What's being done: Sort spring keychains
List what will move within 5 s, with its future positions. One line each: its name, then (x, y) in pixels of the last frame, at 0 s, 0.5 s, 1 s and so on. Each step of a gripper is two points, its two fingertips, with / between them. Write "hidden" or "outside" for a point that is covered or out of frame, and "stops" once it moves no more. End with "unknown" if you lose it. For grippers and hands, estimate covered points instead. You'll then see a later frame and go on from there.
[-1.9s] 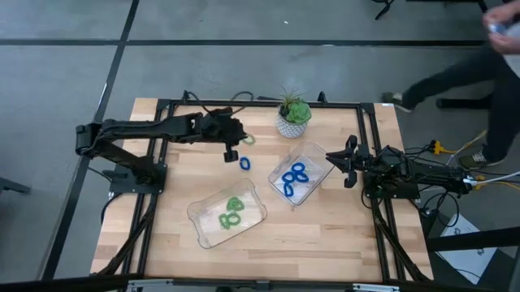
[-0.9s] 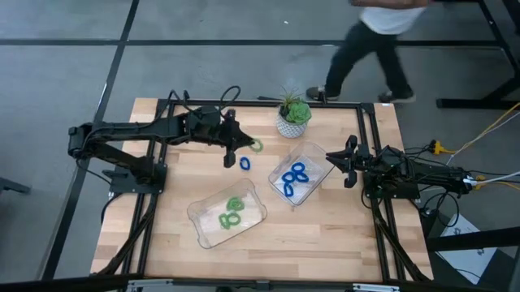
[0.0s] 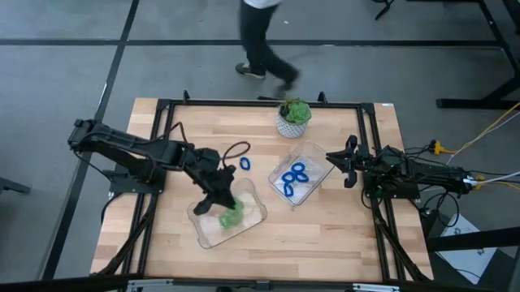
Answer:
green spring keychain: (233, 216) (231, 219) (224, 219) (221, 228) stops
robot's left gripper: (236, 206)/(235, 207) (229, 213)/(228, 214) (225, 212)/(224, 214) (220, 209)/(218, 215) (222, 206)/(220, 213) (241, 173)/(240, 182) (244, 152)/(245, 159) (242, 154)/(243, 161) (245, 157)/(246, 163) (245, 161)/(246, 165) (246, 162)/(246, 162)

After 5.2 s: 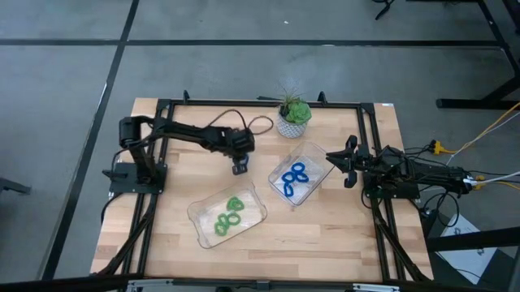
blue spring keychain: (244, 161) (244, 138) (250, 124) (264, 129) (274, 141) (282, 156) (289, 172) (291, 178) stops
robot's left gripper: (245, 156)/(245, 156) (245, 133)/(245, 133) (243, 108)/(243, 109) (263, 113)/(263, 114) (282, 145)/(282, 146) (295, 167)/(295, 168) (292, 167)/(293, 168) (293, 164)/(294, 169) (292, 158)/(294, 165) (276, 135)/(278, 144) (242, 124)/(245, 133)

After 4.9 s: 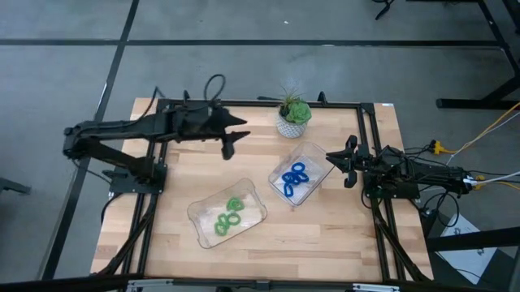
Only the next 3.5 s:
robot's left gripper: (248, 122)/(251, 131) (219, 134)/(222, 141) (205, 137)/(207, 143) (205, 146)/(206, 153) (207, 154)/(207, 162) stops

